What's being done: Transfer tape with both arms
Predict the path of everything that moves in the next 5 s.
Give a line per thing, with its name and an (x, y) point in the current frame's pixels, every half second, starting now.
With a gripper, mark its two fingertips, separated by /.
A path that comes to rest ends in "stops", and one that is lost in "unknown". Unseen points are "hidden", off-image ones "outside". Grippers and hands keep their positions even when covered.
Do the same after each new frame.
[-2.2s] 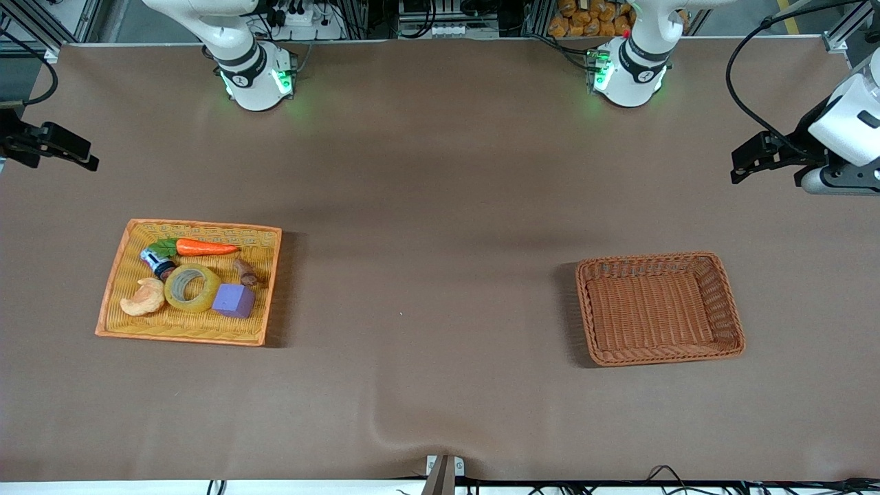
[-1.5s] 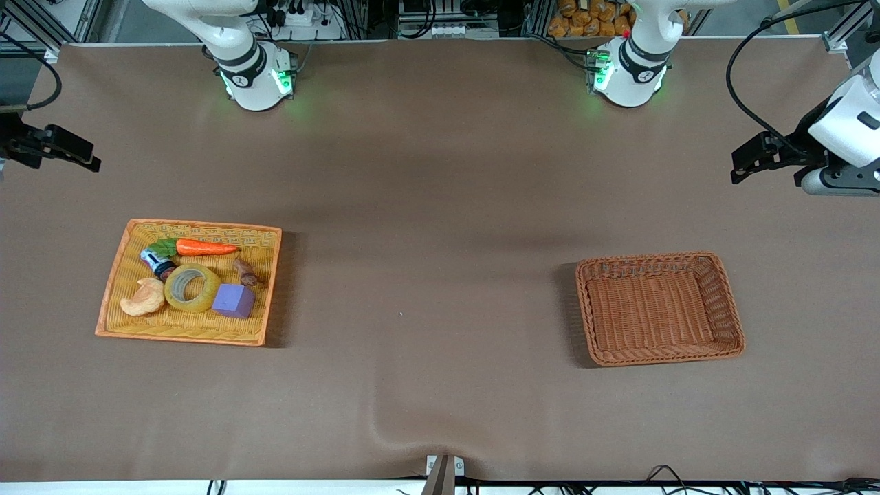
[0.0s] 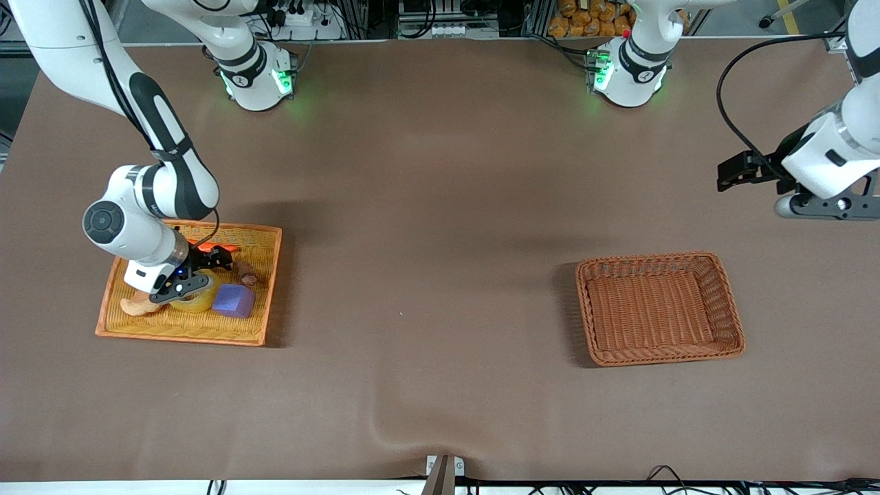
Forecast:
yellow tape roll: (193, 287) (194, 288) (196, 289) (338, 275) (414, 268) (428, 267) (428, 267) (428, 267) (428, 267) (434, 269) (462, 273)
robot's left gripper: (721, 187)/(776, 188) (738, 204)/(790, 198) (694, 221)/(743, 215) (598, 243)/(642, 231) (560, 253)/(602, 244) (547, 271)/(587, 259) (522, 260)/(560, 245) (486, 259)/(519, 239) (445, 269)/(473, 245) (428, 262)/(452, 239) (437, 260)/(447, 250)
robot's right gripper: (193, 279)/(226, 267) (204, 277)/(212, 274) (205, 276)/(214, 271) (338, 263)/(348, 260) (443, 262)/(452, 260) (425, 264)/(452, 259) (293, 267)/(338, 263) (173, 238)/(223, 240) (62, 204)/(116, 204) (41, 187)/(95, 194) (30, 187)/(85, 193)

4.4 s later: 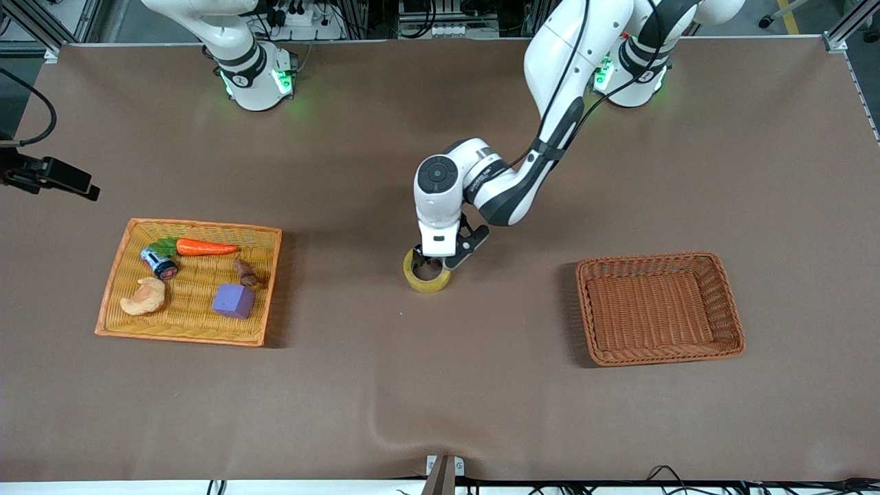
yellow tape roll: (428, 268) (456, 272) (484, 276) (593, 289) (650, 297) (653, 295) (658, 294) stops
robot's left gripper: (427, 261)/(452, 237) (435, 261)/(451, 248) (466, 263)/(472, 256) (610, 277)/(615, 268) (666, 291)/(671, 283) (669, 288)/(673, 280) (670, 298)/(683, 275) (687, 289)/(719, 265) (696, 267)/(743, 257) (718, 222)/(772, 219) (726, 198)/(783, 200)
robot's right gripper: (41, 189)/(95, 195) (32, 187)/(87, 193) (20, 189)/(77, 192) (18, 189)/(75, 192) (17, 189)/(75, 192) (17, 189)/(75, 192) (14, 189)/(71, 192) (17, 189)/(73, 192) (21, 186)/(76, 189) stops

